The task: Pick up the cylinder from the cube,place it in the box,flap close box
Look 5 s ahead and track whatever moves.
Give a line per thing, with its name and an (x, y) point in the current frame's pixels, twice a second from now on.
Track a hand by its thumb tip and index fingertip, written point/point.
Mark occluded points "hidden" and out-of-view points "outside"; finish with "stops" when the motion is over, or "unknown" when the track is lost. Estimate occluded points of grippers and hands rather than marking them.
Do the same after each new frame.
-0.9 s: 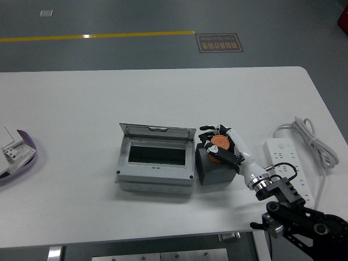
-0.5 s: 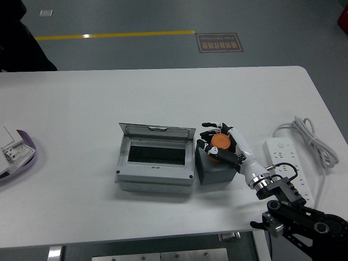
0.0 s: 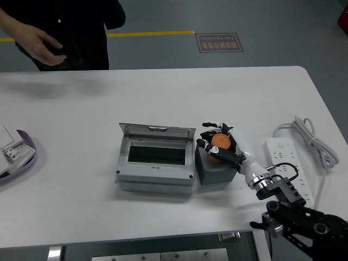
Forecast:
orange cylinder: (219, 147) (219, 148) (219, 148) (222, 136) (187, 136) (168, 137) (170, 141) (167, 146) (172, 150) (170, 151) (161, 152)
grey plastic box: (156, 163) (156, 163) (156, 161) (156, 160) (156, 160) (157, 160) (159, 159) (159, 159) (159, 159) (160, 159) (162, 158)
transparent hinged box lid: (158, 132) (158, 132) (155, 124) (156, 122) (156, 122) (156, 121) (157, 120) stops
white and black robot hand: (197, 140)/(203, 125) (196, 144)/(201, 126) (202, 139)/(201, 127) (210, 133)/(206, 122) (173, 138)/(168, 128) (156, 144)/(150, 133) (160, 146)/(153, 132) (145, 144)/(145, 125) (133, 121)/(139, 96) (139, 117)/(145, 95) (139, 122)/(145, 102)
human hand on the left: (61, 46)/(66, 57) (129, 111)/(118, 138) (133, 114)/(126, 140) (133, 113)/(119, 142) (134, 111)/(119, 142) (135, 110)/(120, 142) (136, 109)/(121, 143) (135, 110)/(121, 143) stops
human hand on the right: outside (170, 109)/(189, 125) (170, 114)/(193, 134) (172, 111)/(195, 134) (174, 110)/(195, 132) (176, 109)/(196, 130) (178, 107)/(197, 128) (177, 108)/(195, 130) (177, 108)/(196, 129) (175, 133)/(179, 153) (182, 138)/(178, 159)

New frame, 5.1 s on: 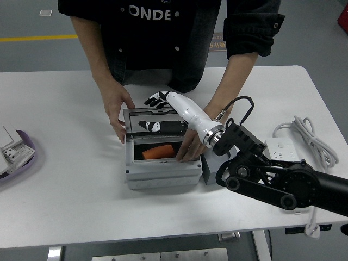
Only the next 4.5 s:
orange cylinder: (158, 153) (149, 153) stops
transparent hinged box lid: (159, 120) (159, 128) (163, 143) stops
white and black robot hand: (139, 123)/(145, 103) (134, 137)/(139, 118) (134, 148)/(137, 131) (151, 119)/(154, 102) (213, 90)/(216, 80) (228, 97)/(232, 86) (232, 93)/(237, 80) (243, 88)/(249, 76) (242, 85)/(247, 73) (245, 84)/(251, 72)
human hand on the left: (133, 110)/(123, 143) (135, 113)/(122, 143) (134, 113)/(115, 138) (34, 34)/(36, 48) outside outside outside outside outside outside
human hand on the right: (183, 138)/(178, 160) (182, 111)/(198, 125) (181, 116)/(202, 133) (103, 60)/(109, 65) outside outside outside outside outside outside

